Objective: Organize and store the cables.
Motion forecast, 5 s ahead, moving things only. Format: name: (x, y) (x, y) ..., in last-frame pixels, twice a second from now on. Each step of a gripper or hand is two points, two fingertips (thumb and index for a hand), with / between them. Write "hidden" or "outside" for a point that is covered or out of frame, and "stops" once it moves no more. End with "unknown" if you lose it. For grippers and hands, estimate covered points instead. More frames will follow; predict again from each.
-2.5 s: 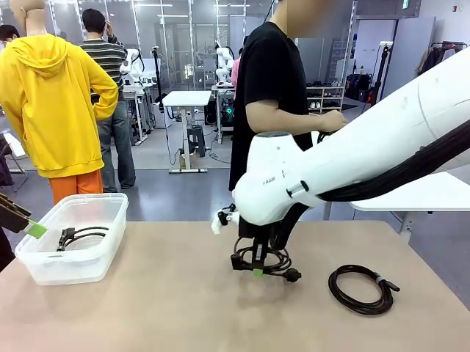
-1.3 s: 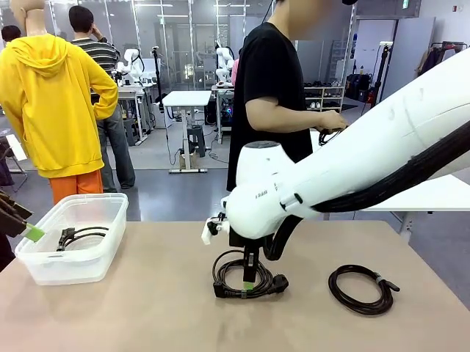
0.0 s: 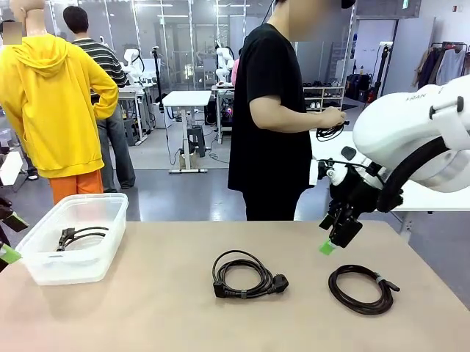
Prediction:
coiled black USB cable: (330, 128) (327, 129) (324, 133) (323, 131) (322, 128) (322, 125) (322, 123) (321, 120) (320, 120) (320, 123) (319, 125)
robot's left gripper: (14, 261)/(23, 231) (51, 256)/(64, 224) (119, 225)/(129, 196) (201, 236)/(204, 213) (201, 231)/(203, 208) (222, 248)/(223, 225) (238, 279)/(238, 255) (245, 289)/(244, 267) (249, 298)/(245, 275) (247, 295)/(246, 289) (248, 292)/(248, 290)
robot's right gripper: (323, 230)/(322, 252) (368, 209)/(374, 231) (455, 209)/outside outside stops

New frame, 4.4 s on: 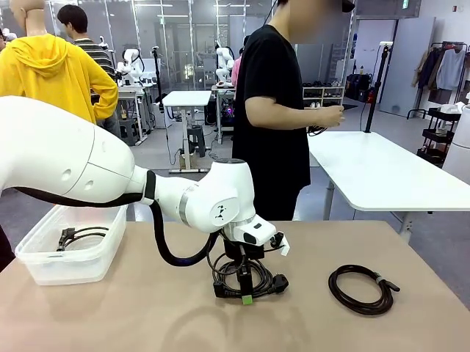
coiled black power cord: (246, 276) (247, 274) (245, 264) (236, 234) (231, 224) (210, 213) (151, 205) (91, 197) (71, 205) (76, 224) (79, 236)
coiled black USB cable: (320, 122) (320, 125) (317, 126) (319, 129) (329, 136) (321, 157) (297, 197) (273, 236) (262, 256) stops
hand on the left: (342, 108)/(344, 116) (340, 116)/(345, 122) (335, 116)/(339, 122) (331, 122)/(334, 128) (325, 134)/(327, 142) (310, 153)/(309, 164) (287, 191)/(283, 198) (265, 228)/(257, 231) (254, 238)/(244, 245) (248, 225)/(240, 233) (245, 213)/(241, 219)
hand on the right: (328, 111)/(333, 117) (328, 114)/(333, 120) (330, 116)/(335, 122) (337, 120)/(341, 126) (339, 131)/(345, 136) (328, 151)/(337, 153) (317, 171)/(323, 175) (306, 192)/(310, 197) (300, 196)/(302, 201) (303, 196)/(303, 201) (308, 199)/(308, 205)
robot's left gripper: (247, 296)/(246, 290) (248, 291)/(248, 291) (249, 288)/(248, 283) (234, 246)/(234, 241) (231, 244)/(232, 239) (208, 227)/(210, 222) (122, 202)/(125, 197) (54, 208)/(58, 203) (55, 222)/(59, 217) (75, 244)/(78, 237) (71, 244)/(83, 222)

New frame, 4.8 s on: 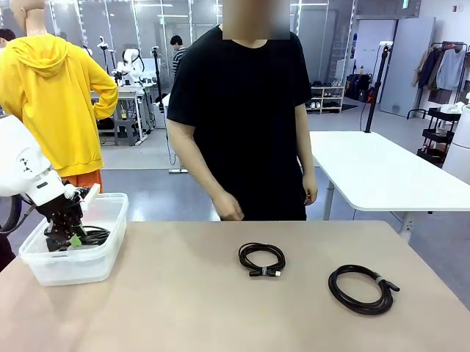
hand on the left: (242, 215)/(237, 221) (249, 210)/(246, 217) (257, 205)/(256, 214) (241, 199)/(238, 208) (224, 201)/(221, 210) (209, 204)/(206, 213) (200, 207)/(197, 215) (192, 210)/(188, 218) (187, 212)/(184, 219) (186, 213)/(182, 221) (180, 214)/(176, 222)
hand on the right: (307, 199)/(306, 205) (310, 200)/(310, 206) (314, 202)/(314, 208) (313, 206)/(313, 213) (301, 209)/(302, 215) (287, 210)/(289, 216) (277, 212)/(280, 219) (266, 215)/(270, 222) (263, 215)/(267, 223) (264, 215)/(268, 223) (258, 215)/(262, 223)
robot's left gripper: (71, 248)/(83, 228) (69, 239)/(81, 216) (69, 240)/(81, 215) (69, 240)/(81, 216) (69, 240)/(81, 216) (67, 220)/(74, 197) (77, 221)/(81, 200) (73, 229)/(75, 208) (75, 229)/(77, 208) (75, 229)/(77, 208) (84, 228)/(93, 204)

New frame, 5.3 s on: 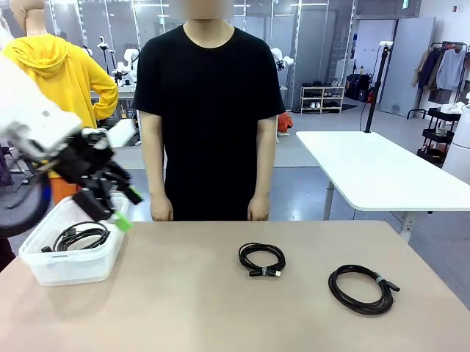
coiled black USB cable: (262, 260) (262, 260) (262, 260) (262, 260) (262, 260) (262, 260) (262, 250) (262, 238) (262, 225) (217, 210) (162, 194)
robot's left gripper: (124, 226)/(136, 201) (195, 243)/(202, 219) (237, 250)/(236, 227) (266, 256)/(260, 234) (267, 268)/(263, 246) (263, 276)/(259, 255) (263, 276)/(261, 260) (264, 271)/(264, 265) (263, 241)/(263, 237) (232, 206)/(233, 202) (177, 202)/(180, 198)

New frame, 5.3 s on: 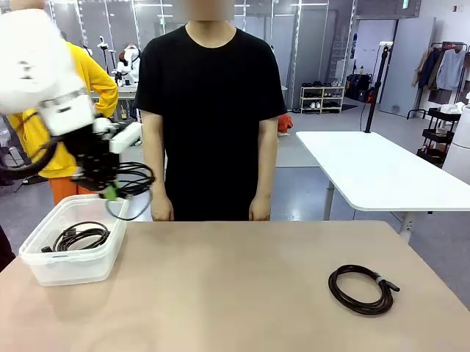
coiled black USB cable: (128, 185) (116, 186) (106, 186) (83, 195) (86, 220) (87, 235) stops
robot's left gripper: (121, 198)/(125, 194) (86, 202)/(91, 198) (84, 201)/(88, 197) (66, 209)/(70, 205) (68, 231)/(81, 214) (65, 229)/(81, 209) (63, 231)/(78, 210) (64, 230)/(78, 209) (64, 224)/(78, 203) (45, 205)/(48, 187) (24, 233)/(20, 215)

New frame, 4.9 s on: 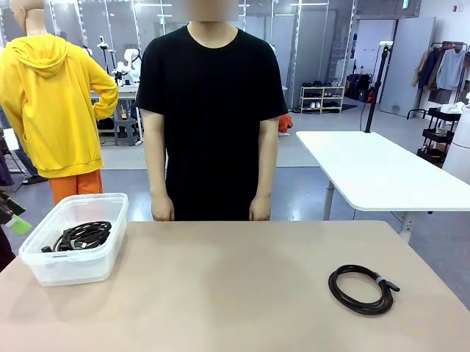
thick coiled black cable: (362, 290) (362, 290) (362, 290) (362, 290) (362, 290) (362, 290) (362, 290) (363, 289) (364, 288) (366, 288) (345, 267)
robot's right gripper: outside outside outside (397, 244)/(403, 268) (398, 248)/(397, 267) (398, 250)/(394, 267) (398, 266)/(380, 276) (392, 277)/(374, 284) (390, 278)/(377, 285) (383, 280)/(378, 282) (376, 255)/(371, 256)

